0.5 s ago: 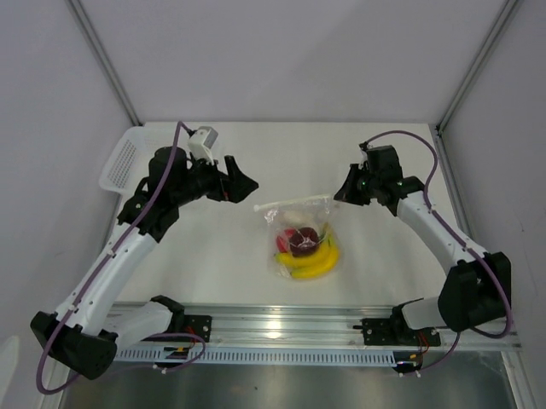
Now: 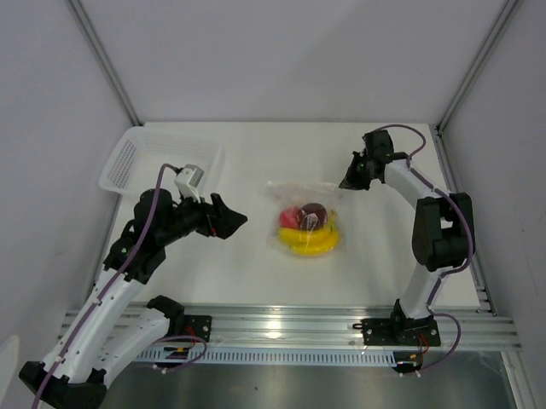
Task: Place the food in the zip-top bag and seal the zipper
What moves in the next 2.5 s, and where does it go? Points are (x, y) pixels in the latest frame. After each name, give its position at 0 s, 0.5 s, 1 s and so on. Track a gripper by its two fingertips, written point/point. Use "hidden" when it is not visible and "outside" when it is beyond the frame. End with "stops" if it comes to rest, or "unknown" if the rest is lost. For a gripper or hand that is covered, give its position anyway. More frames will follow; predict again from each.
robot's left gripper: (223, 210)/(245, 217) (223, 225)/(244, 232) (223, 227)/(244, 235) (233, 237)/(250, 243) (240, 247)/(250, 255) (236, 238)/(235, 258)
robot's right gripper: (341, 186)/(341, 186) (340, 183)/(340, 183) (333, 169)/(353, 177) (347, 188)/(374, 196) (349, 235)/(372, 239) (338, 251)/(356, 253)

